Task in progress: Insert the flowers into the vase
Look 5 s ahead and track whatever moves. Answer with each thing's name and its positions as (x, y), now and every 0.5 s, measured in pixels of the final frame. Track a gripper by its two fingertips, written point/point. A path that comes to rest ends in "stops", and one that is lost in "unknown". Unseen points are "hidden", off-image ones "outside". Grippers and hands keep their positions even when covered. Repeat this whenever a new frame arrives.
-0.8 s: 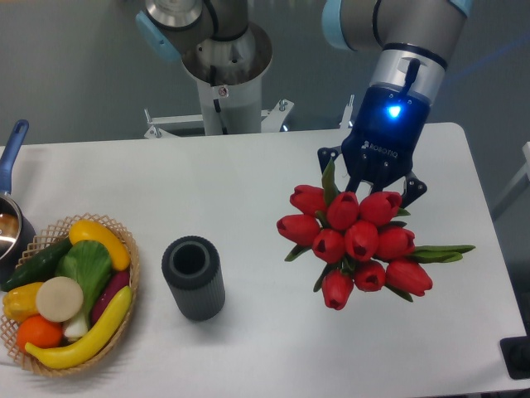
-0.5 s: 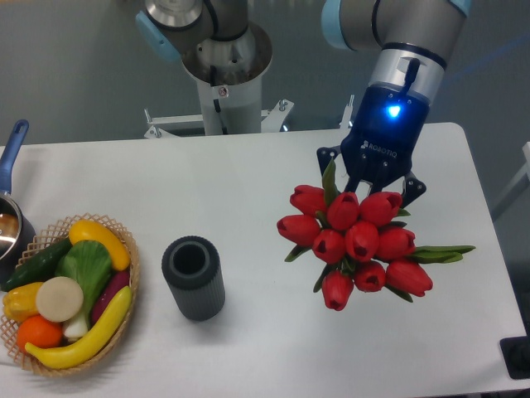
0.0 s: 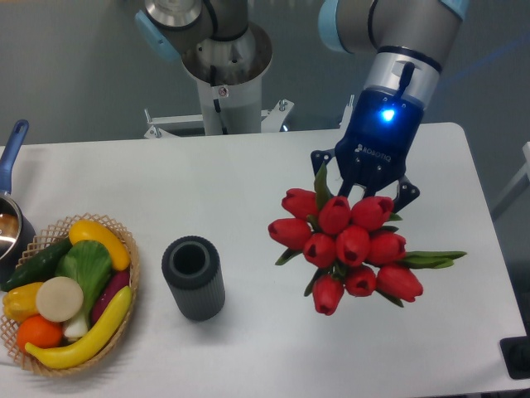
red tulip bouquet: (351, 245) (316, 260) (267, 243) (229, 214) (192, 201) (157, 190) (154, 200) (158, 213) (164, 230) (168, 243) (171, 249)
gripper: (343, 246)/(331, 241) (312, 262)/(301, 256) (265, 262)/(255, 254) (227, 237)/(218, 228) (186, 227)/(178, 217) (162, 226)/(156, 217) (159, 233)/(153, 224) (163, 242)/(157, 232) (166, 248)/(160, 239) (175, 262)/(168, 252) (180, 267)/(173, 256)

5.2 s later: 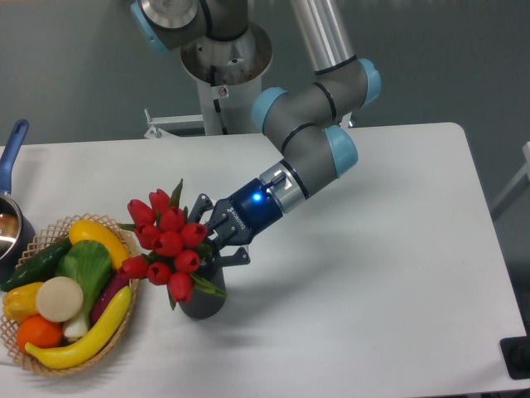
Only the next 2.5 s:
gripper: (182, 268)/(173, 255) (195, 274)/(175, 245) (209, 278)/(180, 235) (250, 265)/(216, 229) (354, 227)/(307, 206) (412, 165)/(359, 155)

